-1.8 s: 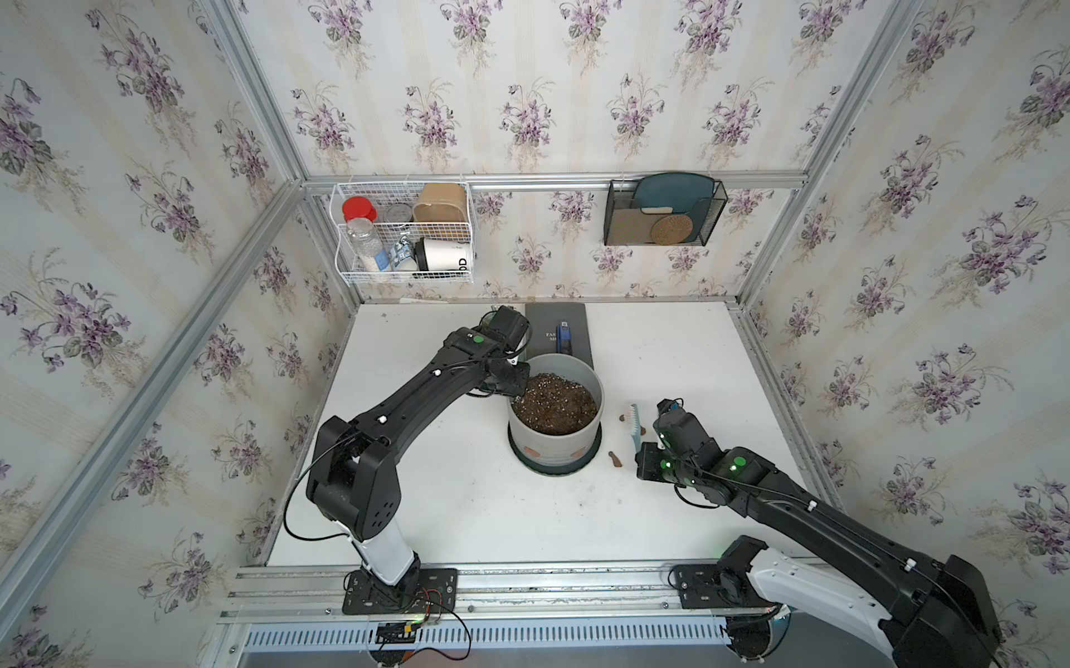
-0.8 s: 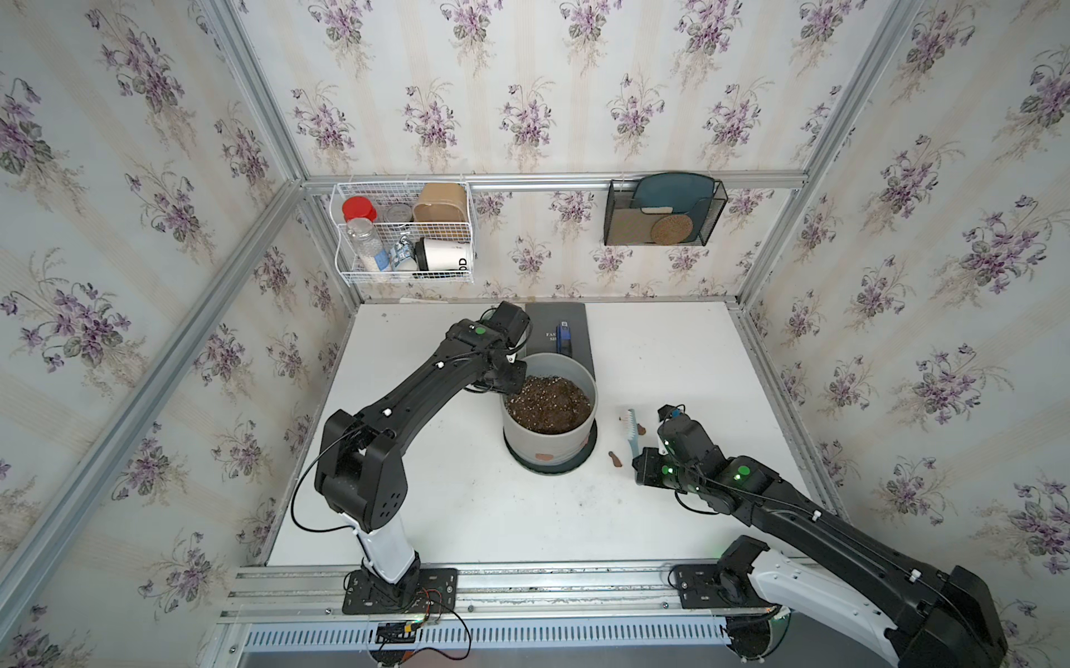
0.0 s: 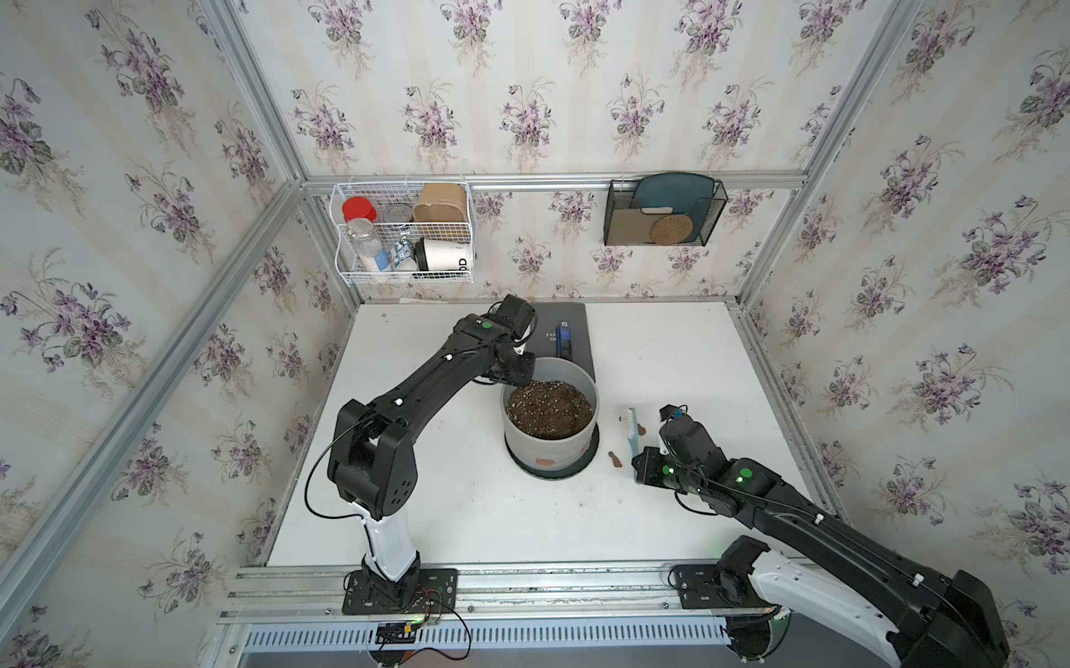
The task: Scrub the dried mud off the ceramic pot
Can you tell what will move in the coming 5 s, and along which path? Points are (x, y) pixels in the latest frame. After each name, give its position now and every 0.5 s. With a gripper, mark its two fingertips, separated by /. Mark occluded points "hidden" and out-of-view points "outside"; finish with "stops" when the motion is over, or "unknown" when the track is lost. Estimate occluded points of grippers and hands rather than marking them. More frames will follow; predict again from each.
light blue scrub brush: (634, 439) (635, 437) (631, 442) (628, 449) (619, 450) (610, 446) (614, 438) (632, 434) (635, 434) (632, 440) (630, 444)
robot's right gripper: (634, 461)/(636, 462) (635, 453)/(637, 454) (631, 467)/(632, 467) (626, 470)/(628, 470) (619, 469)/(620, 469) (608, 462)/(609, 462) (609, 455)/(611, 455) (632, 456)/(633, 457) stops

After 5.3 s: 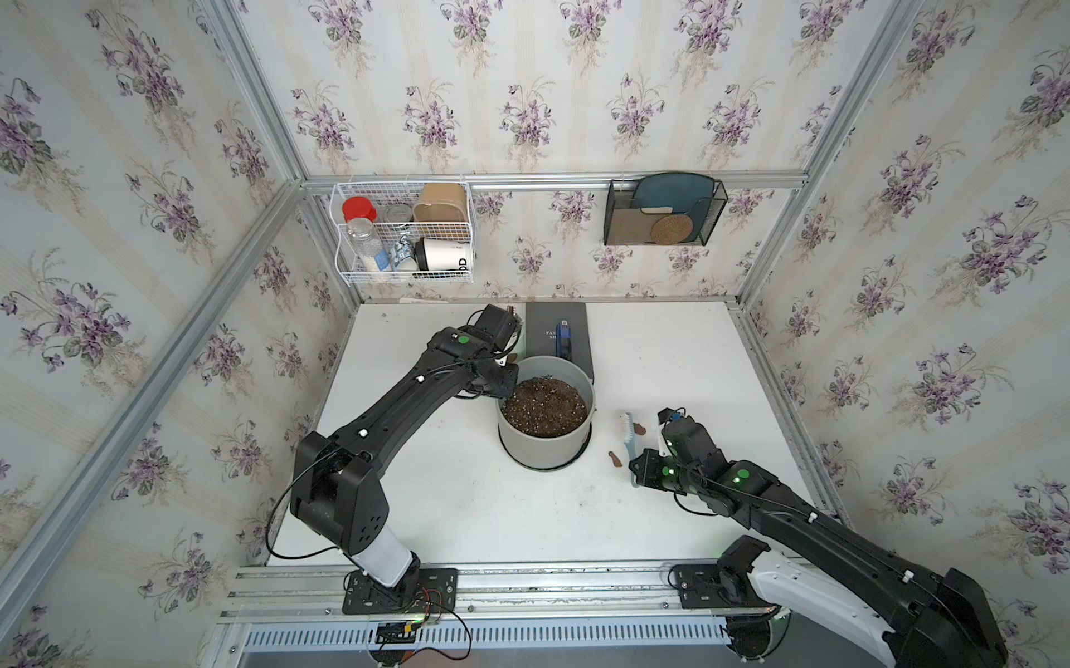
light blue scrub brush: (630, 446) (615, 452) (605, 451) (600, 443) (608, 436) (634, 430) (669, 438) (669, 441) (659, 438) stops
robot's left gripper: (499, 387)/(504, 388) (503, 377)/(514, 378) (507, 384)/(508, 384) (505, 386)/(508, 386) (504, 387)/(507, 388) (502, 390)/(506, 390) (499, 389)/(509, 391) (494, 366)/(507, 368) (477, 368)/(489, 368) (475, 370)/(486, 370) (460, 361)/(478, 360)
robot's right gripper: (630, 466)/(632, 466) (608, 473)/(610, 474) (604, 470)/(606, 470) (597, 461)/(599, 461) (603, 454)/(605, 454) (630, 452)/(632, 453) (665, 454)/(667, 455) (663, 458)/(665, 459) (656, 453)/(658, 454) (651, 450)/(667, 457) (661, 409)/(684, 418)

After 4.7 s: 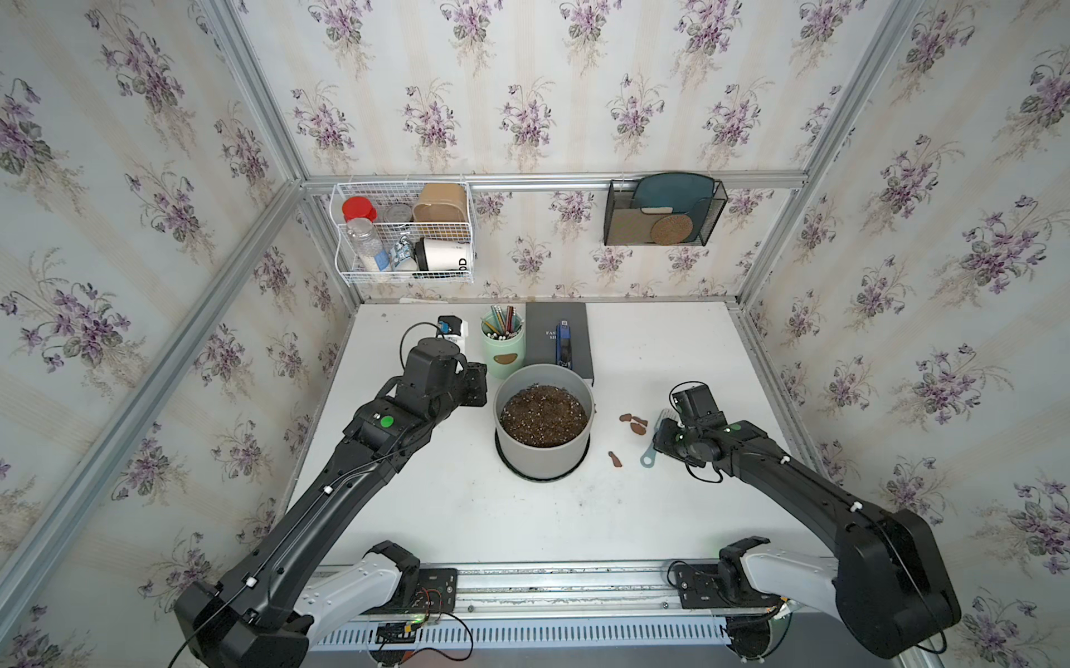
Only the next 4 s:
robot's left gripper: (472, 368)/(486, 368) (436, 346)/(460, 345) (378, 369)/(412, 363) (388, 394)/(426, 388) stops
robot's right gripper: (655, 439)/(673, 447) (669, 388)/(706, 403) (727, 408)/(768, 434) (711, 401)/(752, 418) (694, 385)/(735, 395) (688, 378)/(730, 385) stops

